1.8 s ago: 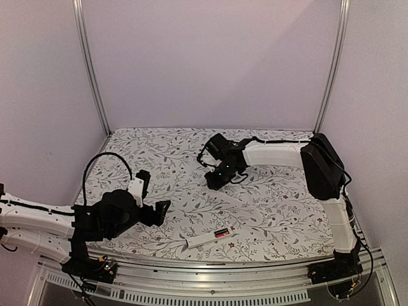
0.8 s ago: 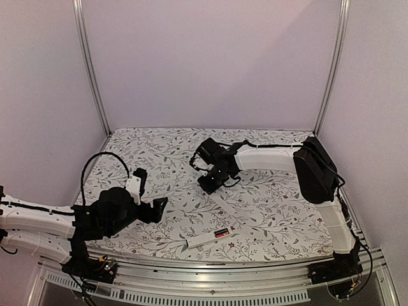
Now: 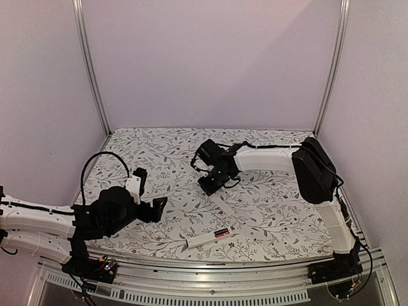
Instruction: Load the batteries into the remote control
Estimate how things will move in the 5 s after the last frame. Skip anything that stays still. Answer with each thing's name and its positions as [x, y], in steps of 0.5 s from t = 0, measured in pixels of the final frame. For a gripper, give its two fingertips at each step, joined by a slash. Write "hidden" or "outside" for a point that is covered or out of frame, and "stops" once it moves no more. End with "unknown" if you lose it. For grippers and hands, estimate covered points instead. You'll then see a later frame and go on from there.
white battery cover: [221, 202] [220, 201] [216, 197] [213, 197] [212, 197] [212, 196] [211, 194] [212, 194] [211, 192] [209, 178] [203, 169]
robot's left gripper: [144, 190]/[166, 199] [144, 190]/[166, 199] [150, 191]/[171, 200] [177, 195]/[195, 201] [193, 189]/[205, 193] [198, 194]/[207, 195] [203, 194]/[208, 194] [207, 193]/[209, 193] [209, 192]/[209, 192] [205, 183]/[205, 183] [205, 175]/[205, 175]
robot's right gripper: [207, 189]/[207, 189] [206, 187]/[206, 187] [203, 178]/[203, 178] [200, 176]/[200, 176] [200, 176]/[200, 176] [200, 172]/[200, 172] [201, 172]/[201, 172] [201, 173]/[201, 173] [200, 172]/[200, 172] [201, 156]/[212, 149] [219, 168]/[224, 155]

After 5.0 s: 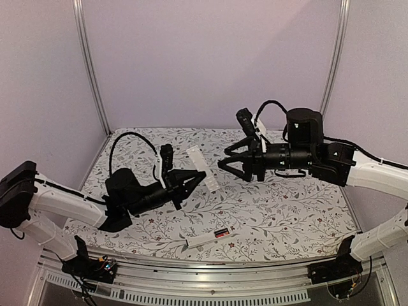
white battery cover: [203, 169] [200, 176] [199, 181] [199, 179] [196, 176] [195, 176] [198, 163] [198, 145] [198, 143] [199, 143] [194, 146]
robot's left gripper: [205, 174]/[205, 174] [200, 183]/[200, 183] [201, 188]/[201, 188] [201, 185]/[201, 185] [199, 182]/[199, 182] [199, 182]/[199, 182] [191, 166]/[202, 188] [185, 143]/[205, 155] [192, 135]/[208, 139] [196, 134]/[209, 137] [200, 136]/[208, 138]
robot's right gripper: [218, 165]/[224, 153] [219, 189]/[217, 168] [203, 195]/[203, 184] [201, 190]/[201, 185] [203, 193]/[203, 188] [203, 192]/[203, 191] [204, 186]/[204, 186] [203, 165]/[203, 165] stops

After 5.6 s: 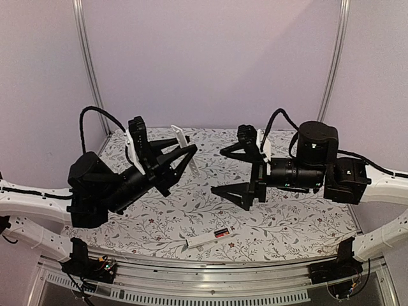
white battery cover: [186, 151] [190, 168] [195, 186] [195, 188] [199, 180] [218, 167] [230, 162] [233, 161] [234, 160] [235, 158] [239, 157]
white remote control with batteries: [209, 238] [209, 238] [209, 238] [209, 238] [209, 238] [209, 238] [209, 238] [209, 238] [211, 238] [218, 245] [224, 239]
robot's left gripper: [190, 140]/[196, 147] [209, 181]/[209, 195] [209, 185]/[209, 200] [208, 183]/[208, 198] [202, 159]/[209, 200] [170, 160]/[183, 183] [185, 218]/[199, 244] [192, 227]/[199, 248] [198, 238]/[200, 251] [207, 242]/[206, 251] [218, 235]/[217, 242]
robot's right gripper: [211, 191]/[219, 154] [206, 208]/[202, 173] [201, 215]/[194, 191] [198, 211]/[194, 197] [200, 200]/[199, 187] [222, 185]/[224, 176] [236, 178]/[240, 172] [237, 179]/[241, 173] [238, 179]/[241, 173] [240, 177]/[244, 171] [243, 175]/[247, 169]

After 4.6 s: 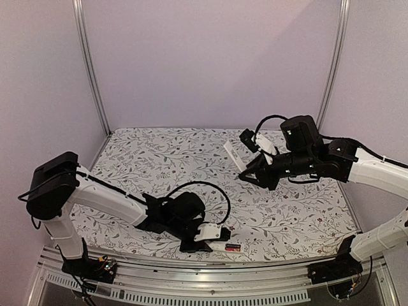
white battery cover: [236, 158] [240, 156] [240, 158] [229, 181] [213, 196] [210, 199] [209, 200] [208, 201] [207, 198] stops
white remote control with batteries: [220, 246] [226, 237] stops
robot's left gripper: [212, 242]/[211, 250] [218, 233]/[217, 240] [216, 214]/[219, 238] [191, 175]/[202, 192] [181, 191]/[192, 195] [189, 190]/[195, 191] [193, 191]/[194, 191] [190, 192]/[190, 192] [189, 189]/[189, 189] stops
robot's right gripper: [240, 177]/[244, 171] [243, 175]/[247, 169] [244, 175]/[248, 170] [235, 196]/[238, 189] [223, 208]/[224, 200] [218, 210]/[220, 202] [217, 210]/[218, 202] [210, 213]/[216, 187] [199, 208]/[203, 190] [200, 200]/[204, 186] [202, 201]/[205, 188]

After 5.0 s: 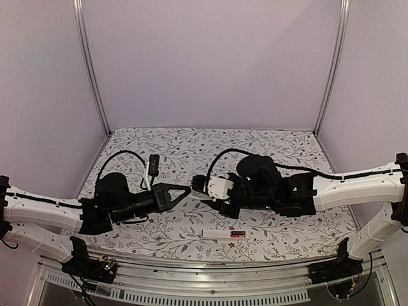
white battery cover: [208, 197] [213, 205] [221, 216] [224, 225] [224, 230] [224, 231] stops
robot's left gripper: [189, 189]/[189, 189] [190, 190]/[190, 190] [170, 186]/[181, 183] [150, 188]/[168, 193] [144, 188]/[162, 195] [143, 188]/[162, 195] [142, 187]/[161, 194] [142, 187]/[161, 194] [140, 185]/[159, 192] [139, 184]/[158, 190] [143, 186]/[162, 195]
robot's right gripper: [202, 201]/[205, 189] [204, 202]/[207, 193] [219, 217]/[220, 209] [224, 232]/[225, 225] [222, 234]/[223, 227] [222, 235]/[222, 229] [221, 236]/[222, 229] [222, 237]/[222, 230] [222, 237]/[222, 230] [221, 237]/[222, 229] [218, 236]/[219, 225]

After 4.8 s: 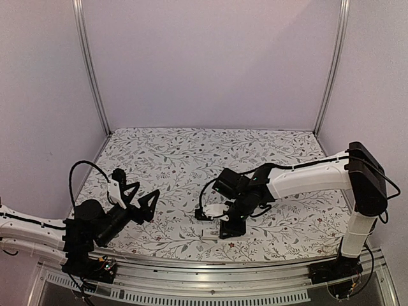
robot's left gripper: [139, 184]/[159, 191] [163, 189]/[180, 210] [209, 223]/[209, 251] [212, 226]/[211, 249] [213, 230]/[214, 242] [214, 232]/[214, 240] stops
robot's right gripper: [221, 238]/[222, 229] [208, 213]/[212, 200] [249, 211]/[262, 208] [251, 218]/[264, 219] [249, 220]/[262, 220] [251, 224]/[259, 224] [249, 229]/[253, 230] [245, 229]/[248, 230] [241, 229]/[244, 229] [237, 230]/[246, 230] [242, 217]/[250, 217]

